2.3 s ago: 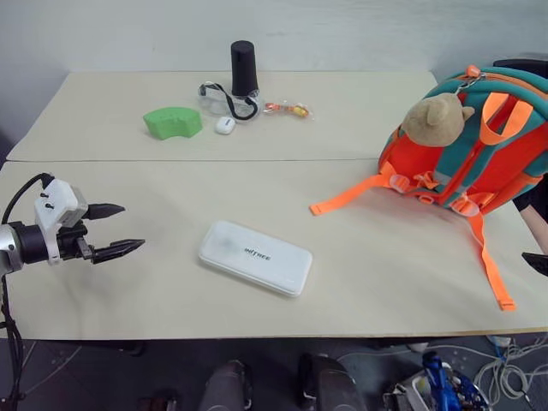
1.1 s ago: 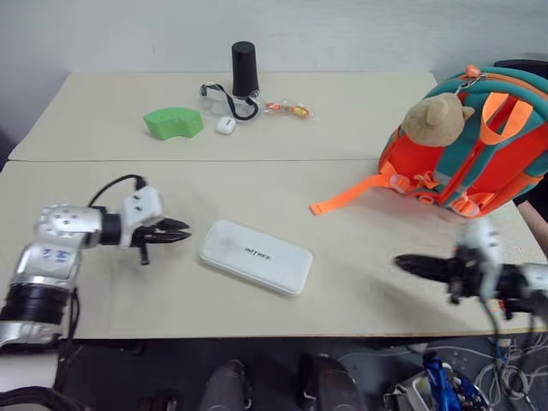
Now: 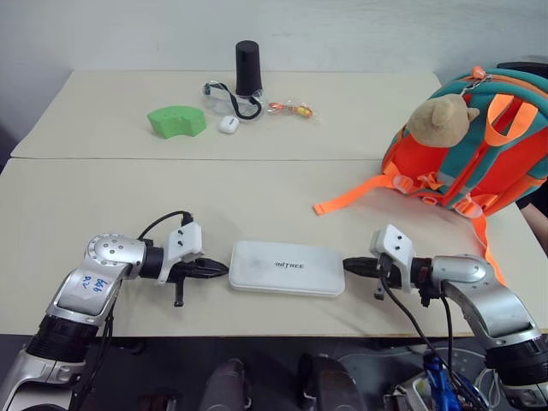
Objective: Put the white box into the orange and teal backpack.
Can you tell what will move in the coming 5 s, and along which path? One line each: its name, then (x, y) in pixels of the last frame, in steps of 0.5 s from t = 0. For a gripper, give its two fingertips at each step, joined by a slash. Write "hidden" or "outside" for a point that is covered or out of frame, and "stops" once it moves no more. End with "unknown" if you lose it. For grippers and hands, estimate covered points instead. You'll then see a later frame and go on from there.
white box: (287, 269) (287, 269) (287, 267) (290, 262) (294, 258) (263, 219) (262, 196) (268, 189) (254, 173) (239, 156) (222, 164)
orange and teal backpack: (473, 142) (473, 142) (473, 142) (473, 142) (473, 142) (473, 142) (473, 142) (469, 135) (441, 175) (413, 215) (390, 230)
tan plush bear charm: (436, 121) (436, 121) (436, 121) (436, 121) (436, 121) (436, 121) (436, 121) (421, 104) (392, 162) (363, 221) (342, 244)
left gripper: (229, 269)/(229, 272) (227, 269)/(228, 270) (250, 261)/(255, 257) (265, 259)/(272, 253) (274, 259)/(281, 253) (239, 226)/(244, 224) (234, 205)/(239, 206) (239, 199)/(244, 200) (227, 183)/(232, 184) (215, 167)/(219, 167) (199, 173)/(202, 174)
right gripper: (343, 261)/(343, 265) (343, 265)/(343, 268) (344, 267)/(344, 272) (346, 270)/(346, 274) (348, 273)/(348, 277) (446, 216)/(441, 219) (456, 158)/(449, 161) (413, 146)/(406, 150) (410, 210)/(406, 216) (407, 274)/(406, 282) (386, 292)/(386, 300)

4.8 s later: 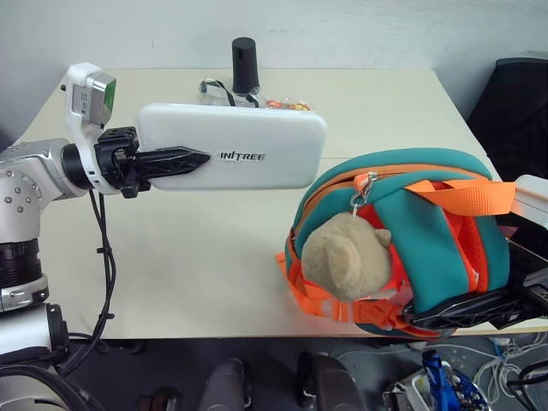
white box: (230, 146) (248, 180) (291, 208) (353, 224) hidden hidden hidden hidden hidden hidden hidden
orange and teal backpack: (396, 239) (394, 234) (400, 241) (398, 241) (393, 234) (389, 229) (386, 228) (387, 227) stops
tan plush bear charm: (346, 256) (345, 251) (352, 262) (349, 263) (346, 256) (342, 251) (339, 250) (341, 249) (344, 247) (348, 242) (350, 239)
left gripper: (207, 158)/(211, 157) (226, 187)/(230, 191) (272, 210)/(276, 219) (334, 219)/(335, 235) (311, 201)/(311, 238) (310, 187)/(304, 245) (340, 212)/(327, 267) (335, 209)/(331, 233) (328, 206)/(321, 233) (332, 217)/(314, 271) (343, 221)/(326, 279)
right gripper: (405, 312)/(406, 321) (388, 299)/(388, 306) (391, 310)/(391, 317) (383, 308)/(383, 315) (371, 295)/(371, 301) (360, 284)/(360, 290) (355, 277)/(355, 283) (357, 275)/(357, 281) (360, 274)/(360, 280) stops

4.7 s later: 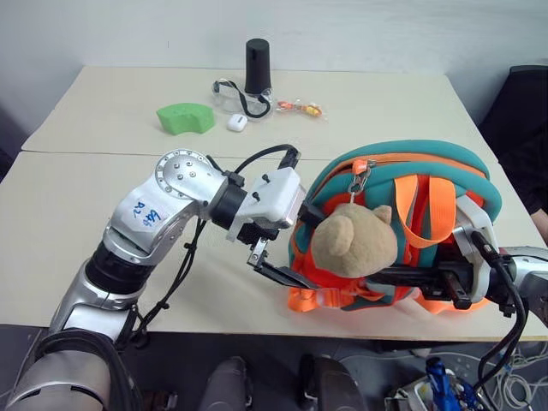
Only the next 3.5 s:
orange and teal backpack: (390, 223) (388, 224) (388, 224) (386, 225) (382, 225) (380, 226) (381, 228) (381, 230)
tan plush bear charm: (354, 241) (348, 237) (354, 239) (339, 213) (289, 198) (255, 261) (260, 271) (265, 281)
left gripper: (341, 231)/(321, 289) (345, 214)/(330, 272) (350, 219)/(343, 256) (334, 194)/(331, 219) (284, 180)/(282, 203) (251, 243)/(247, 264) (249, 244)/(242, 277) (247, 245)/(237, 290)
right gripper: (364, 271)/(364, 277) (359, 273)/(359, 279) (358, 273)/(358, 279) (357, 273)/(357, 278) (360, 269)/(361, 274) (369, 267)/(369, 272) (384, 278)/(382, 283) (399, 289)/(395, 295)

